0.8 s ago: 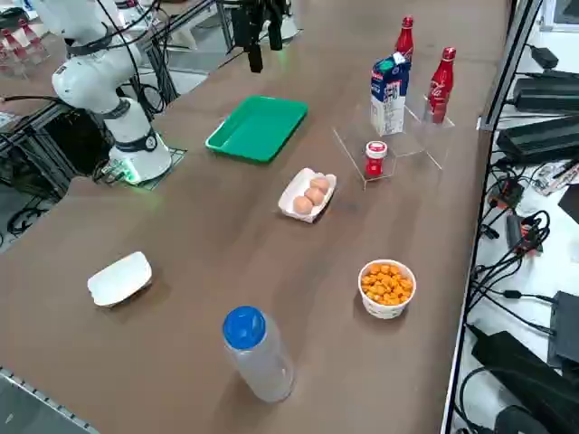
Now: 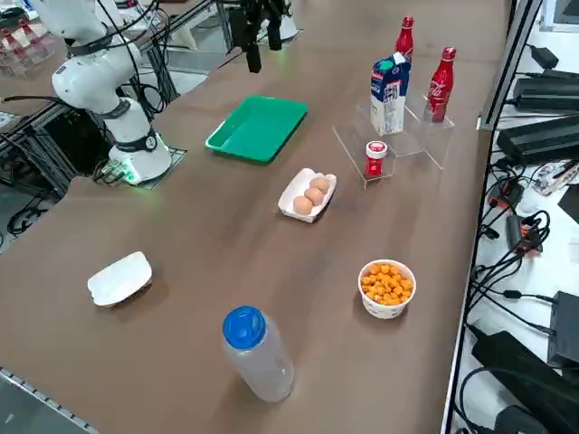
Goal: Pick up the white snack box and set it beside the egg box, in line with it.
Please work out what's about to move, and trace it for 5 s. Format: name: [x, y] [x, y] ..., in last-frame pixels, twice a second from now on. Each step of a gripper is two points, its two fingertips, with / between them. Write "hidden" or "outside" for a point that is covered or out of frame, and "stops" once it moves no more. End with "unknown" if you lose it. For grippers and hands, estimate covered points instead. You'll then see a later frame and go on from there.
empty white snack box: [119, 279] [119, 279] [119, 279] [119, 279] [119, 279] [119, 279] [120, 280] [130, 277] [163, 262] [197, 247] [219, 247]
black robot gripper: [255, 71]/[276, 49] [212, 101]/[243, 78] [175, 172]/[204, 151] [146, 239]/[172, 220] [141, 255]/[166, 237] [136, 271]/[159, 254] [139, 273]/[153, 263] [151, 266]/[156, 263] [183, 246]/[188, 242] [215, 226]/[219, 222] [234, 228]/[238, 223]

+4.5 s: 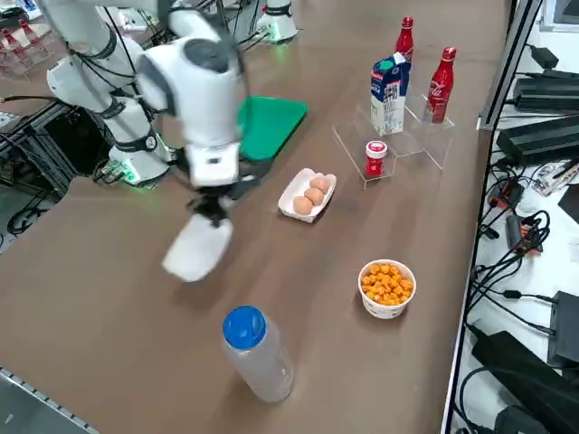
empty white snack box: [197, 247] [219, 247] [241, 247] [262, 248] [270, 247] [274, 248] [274, 251] stops
black robot gripper: [215, 226]/[219, 222] [234, 228]/[238, 223] [253, 229]/[256, 225] [272, 231]/[275, 226] [280, 230]/[282, 225] [283, 232]/[286, 226] [282, 237]/[287, 229] [282, 241]/[288, 231] [291, 179]/[304, 161] [297, 104]/[316, 80] [281, 58]/[300, 36]

